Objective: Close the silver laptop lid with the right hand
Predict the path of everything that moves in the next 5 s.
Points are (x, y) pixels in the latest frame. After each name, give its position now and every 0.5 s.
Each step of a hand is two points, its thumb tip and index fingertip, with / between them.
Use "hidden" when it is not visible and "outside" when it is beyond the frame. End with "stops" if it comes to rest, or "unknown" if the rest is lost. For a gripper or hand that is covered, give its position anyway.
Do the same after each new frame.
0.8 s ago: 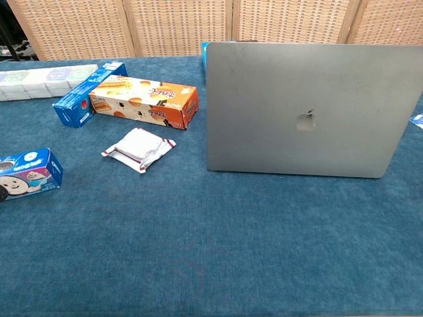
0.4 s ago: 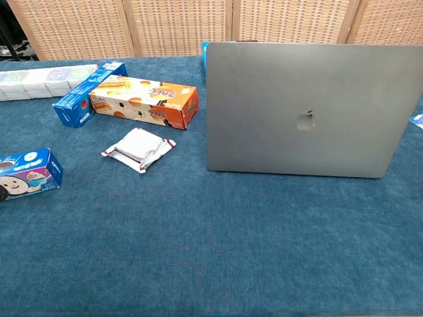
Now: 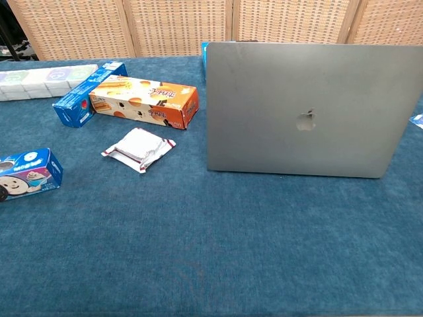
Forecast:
five-fingered robot hand: outside outside outside outside (422, 171)/(386, 65) (422, 173)/(362, 71) (396, 171)/(339, 71) (377, 162)/(326, 66) (366, 156)/(319, 68) (351, 151)/(306, 74) (342, 144)/(298, 69)

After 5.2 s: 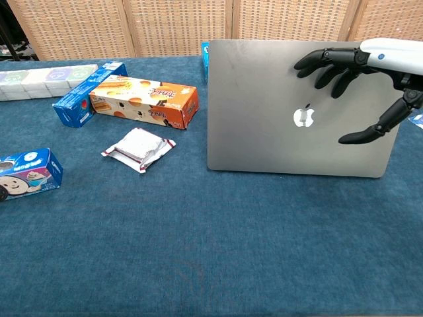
silver laptop: (303, 108) (302, 108) (300, 110) (299, 111) (297, 115) (295, 120) (294, 124) (293, 129) (292, 132) (291, 136) (291, 137)
five-fingered robot hand: (338, 141)/(294, 67) (325, 135)/(282, 65) (312, 132)/(272, 68) (298, 126)/(260, 65) (287, 133)/(251, 75) (281, 140)/(247, 85) (275, 144)/(243, 91) (274, 152)/(243, 101) (268, 156)/(237, 106) (265, 162)/(234, 113) (266, 164)/(235, 114)

